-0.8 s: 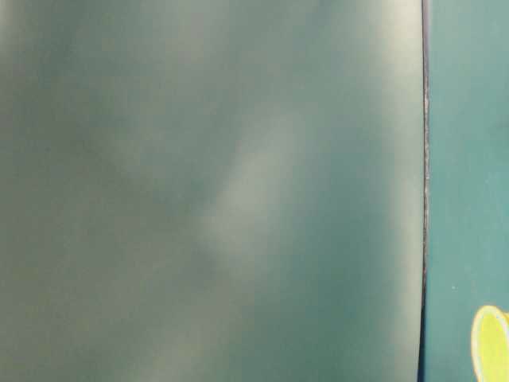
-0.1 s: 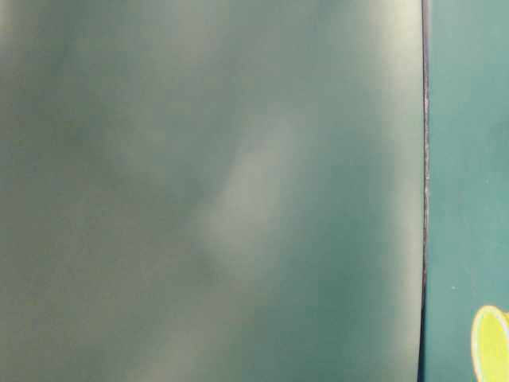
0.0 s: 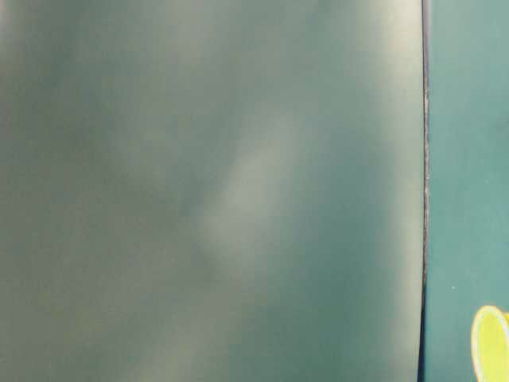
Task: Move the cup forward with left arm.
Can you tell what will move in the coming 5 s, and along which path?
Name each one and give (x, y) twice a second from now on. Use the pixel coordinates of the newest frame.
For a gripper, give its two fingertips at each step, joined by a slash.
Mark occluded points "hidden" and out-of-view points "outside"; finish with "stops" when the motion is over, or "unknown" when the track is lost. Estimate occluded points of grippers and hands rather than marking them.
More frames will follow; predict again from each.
robot gripper: outside outside outside outside outside (484, 361)/(496, 380) (492, 353)/(501, 378) (499, 345)/(506, 376) outside outside outside

